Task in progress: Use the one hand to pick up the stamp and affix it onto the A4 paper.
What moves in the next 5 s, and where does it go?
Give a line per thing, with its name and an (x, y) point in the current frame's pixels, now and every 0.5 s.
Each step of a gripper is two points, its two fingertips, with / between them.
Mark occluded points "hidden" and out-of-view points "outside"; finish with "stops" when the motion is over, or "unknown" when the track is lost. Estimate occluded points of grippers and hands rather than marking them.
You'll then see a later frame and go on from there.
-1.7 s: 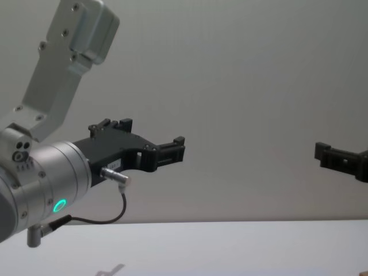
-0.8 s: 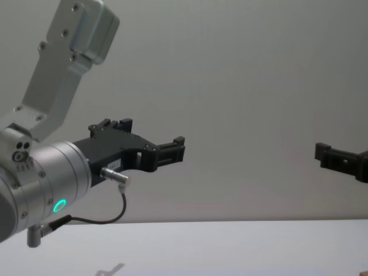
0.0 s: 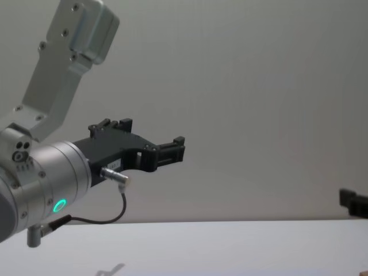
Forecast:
right gripper: (343, 197)/(367, 181) (353, 221)/(367, 204) (362, 244)/(367, 228) (363, 262)/(367, 246) (357, 275)/(367, 260) outside outside outside outside outside outside

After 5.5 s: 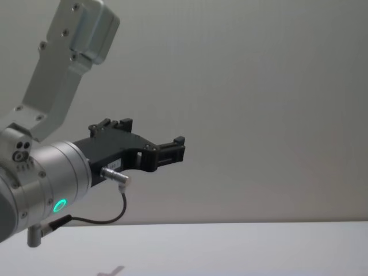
wooden stamp: hidden hidden (322, 219) (289, 231) (267, 254) (261, 267) (259, 271) (258, 275) (261, 274) (263, 258) (271, 224)
right gripper: outside outside (313, 215)/(332, 210) (280, 227)/(297, 222) (258, 252)/(275, 246) (252, 267)/(269, 261) (251, 272)/(268, 268) (251, 275)/(267, 275) (253, 275)/(269, 273) (254, 258)/(271, 254) (263, 221)/(281, 216)

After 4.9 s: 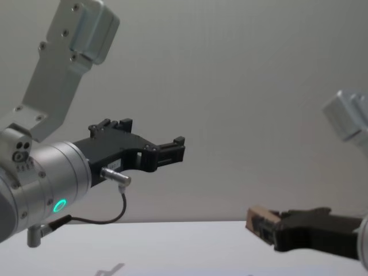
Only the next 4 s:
wooden stamp: (263, 225) (304, 217) (358, 237) hidden hidden hidden (366, 272) stops
right gripper: (255, 223)/(273, 217) (294, 214)/(313, 208) (352, 234)/(367, 228) outside outside outside outside outside outside

